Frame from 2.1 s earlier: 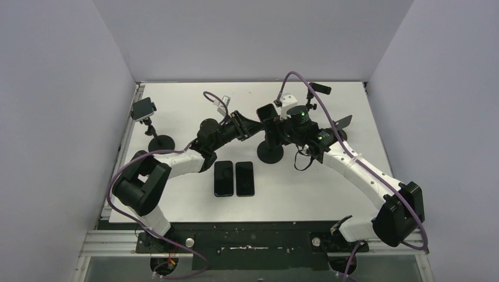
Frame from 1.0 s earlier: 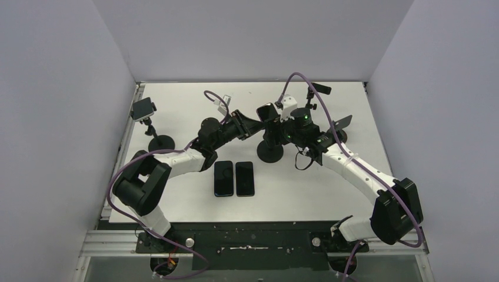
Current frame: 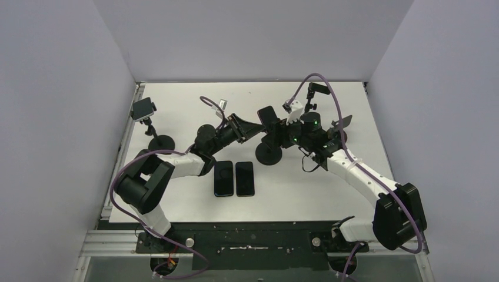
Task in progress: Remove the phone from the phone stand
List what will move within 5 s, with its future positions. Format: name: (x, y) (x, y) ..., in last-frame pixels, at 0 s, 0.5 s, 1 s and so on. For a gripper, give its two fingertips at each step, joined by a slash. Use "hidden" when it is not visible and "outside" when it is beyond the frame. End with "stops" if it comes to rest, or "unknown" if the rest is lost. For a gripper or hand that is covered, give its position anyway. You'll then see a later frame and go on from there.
black phone with purple edge: (271, 122) (279, 120) (281, 119) (278, 119) (279, 120) (280, 122) (280, 124) (279, 125) stops
black round-base stand with small clamp: (269, 143) (275, 141) stops
robot's left gripper: (263, 127)/(264, 126) (257, 126)/(260, 124) (263, 121)/(271, 120) (271, 123)/(277, 123) (274, 125)/(275, 125) (274, 126)/(276, 125) (274, 127)/(275, 126) (271, 125)/(272, 125) (271, 126)/(272, 125) (269, 128)/(273, 125) (257, 123)/(266, 120)
robot's right gripper: (265, 138)/(278, 132) (274, 132)/(289, 129) (272, 134)/(287, 130) (270, 135)/(285, 131) (271, 135)/(286, 131) (271, 136)/(284, 132) (271, 137)/(283, 134) (271, 138)/(282, 136) (271, 141)/(282, 139) stops

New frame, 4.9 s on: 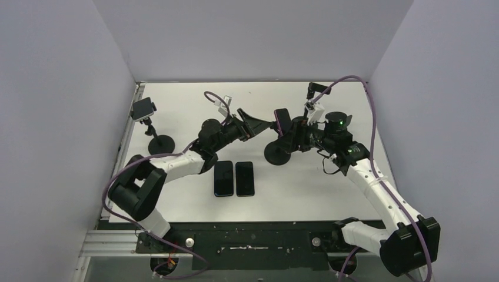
black phone with purple edge: (284, 127) (259, 134) (246, 144) (242, 142) (241, 143) (242, 154) (244, 169) (249, 173) (261, 175) (272, 181) (274, 183)
robot's left gripper: (264, 126)/(270, 123) (217, 120)/(232, 117) (225, 139)/(236, 140) (237, 141)/(242, 142) (244, 141)/(244, 141) (243, 149)/(243, 149) (242, 163)/(242, 163) (241, 160)/(240, 169) (209, 156)/(224, 160) (203, 159)/(222, 163) (205, 161)/(223, 166)
robot's right gripper: (275, 142)/(286, 139) (257, 155)/(271, 143) (246, 161)/(262, 150) (241, 161)/(258, 150) (239, 162)/(256, 152) (242, 175)/(262, 160) (246, 182)/(252, 172) (245, 179)/(245, 179) (262, 183)/(262, 183) (272, 193)/(273, 193) (271, 186)/(272, 186)

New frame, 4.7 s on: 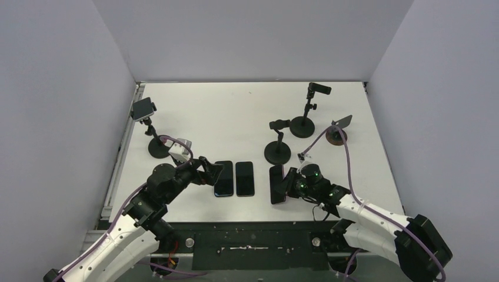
black phone with purple edge: (278, 184) (271, 182) (265, 181) stops
black round-base stand with small clamp: (278, 143) (278, 143) (278, 143) (278, 143) (278, 143) (278, 143) (277, 140) (276, 132) (276, 125) (273, 116) (271, 112)
robot's right gripper: (275, 188)/(276, 188) (268, 186)/(269, 187) (261, 182)/(266, 184) (265, 177)/(276, 181) (266, 182)/(276, 185) (272, 160)/(286, 162) (276, 142)/(295, 141) (274, 139)/(285, 138) (277, 129)/(280, 129) (277, 111)/(280, 111) (273, 106)/(275, 106)

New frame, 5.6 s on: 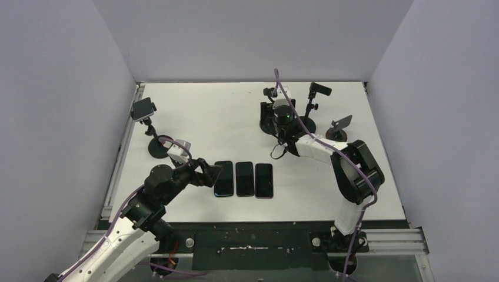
dark grey phone: (143, 108) (143, 108) hidden (143, 108) (143, 108) (145, 107) (150, 107) (157, 108) (169, 109) (181, 110) (189, 112)
black round-base stand with jointed stem: (156, 136) (156, 136) (156, 136) (156, 136) (156, 136) (156, 136) (159, 136) (160, 136) (170, 137) (182, 137) (190, 136)
robot's left gripper: (202, 161)/(221, 166) (192, 160)/(212, 159) (172, 130)/(195, 120) (154, 137)/(171, 118) (140, 133)/(142, 113) (142, 125)/(142, 115) (142, 116)/(142, 116) (148, 115)/(148, 114) (156, 112)/(156, 112) (172, 107)/(172, 107) (178, 113)/(178, 113)
robot's right gripper: (264, 109)/(280, 107) (250, 121)/(274, 115) (249, 163)/(271, 154) (245, 171)/(264, 161) (246, 171)/(265, 160) (249, 171)/(268, 160) (252, 172)/(271, 162) (256, 172)/(275, 162) stops

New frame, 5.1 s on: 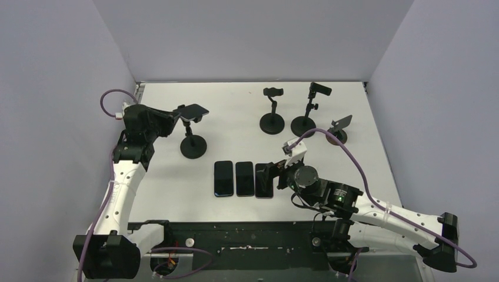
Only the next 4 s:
dark grey phone: (191, 112) (189, 111) (189, 111) (190, 112) (191, 112) (193, 109) (201, 101) (220, 95) (245, 102)
black round-base stand with jointed stem: (192, 136) (193, 137) (193, 137) (193, 137) (193, 136) (195, 133) (204, 125) (221, 118) (241, 121)
robot's left gripper: (178, 114)/(179, 113) (179, 116)/(181, 108) (181, 121)/(184, 110) (184, 117)/(185, 115) (185, 117)/(185, 116) (185, 117)/(186, 116) (191, 106)/(191, 106) (209, 97)/(209, 97) (230, 99)/(230, 99)
robot's right gripper: (258, 171)/(278, 163) (260, 172)/(280, 163) (260, 172)/(280, 163) (262, 171)/(282, 162) (263, 171)/(283, 162) (262, 171)/(283, 163) (266, 171)/(287, 162) (279, 162)/(301, 153) (299, 155)/(323, 148)

